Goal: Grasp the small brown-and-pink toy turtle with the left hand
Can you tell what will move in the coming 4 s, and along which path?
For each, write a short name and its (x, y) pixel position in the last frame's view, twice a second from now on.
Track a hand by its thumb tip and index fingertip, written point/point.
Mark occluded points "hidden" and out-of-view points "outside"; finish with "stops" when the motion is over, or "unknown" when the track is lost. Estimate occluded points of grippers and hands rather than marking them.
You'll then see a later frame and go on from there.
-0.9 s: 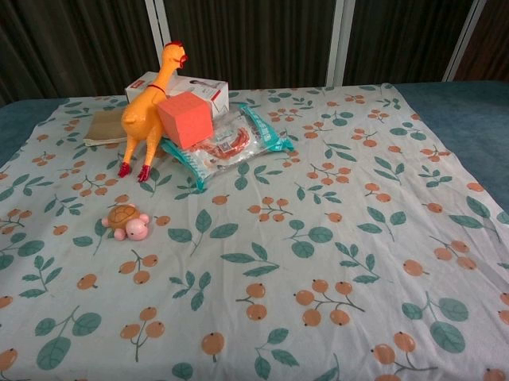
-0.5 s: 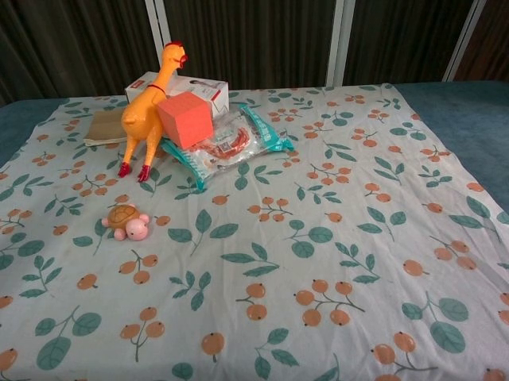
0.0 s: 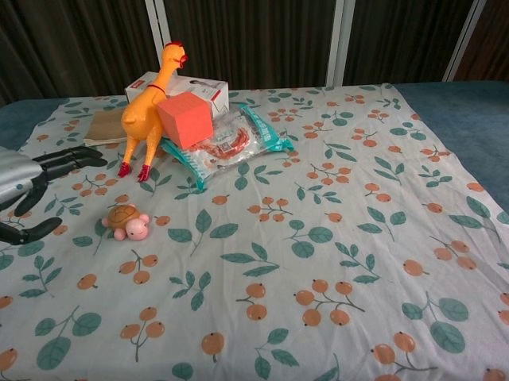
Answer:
five-fingered robot hand: (60, 221)/(107, 163) (94, 231)/(138, 185) (109, 232)/(138, 206) (120, 226)/(138, 212) (119, 226)/(135, 214) (116, 230)/(140, 213) (117, 229)/(139, 214) (119, 224)/(134, 211) (117, 225)/(145, 204)

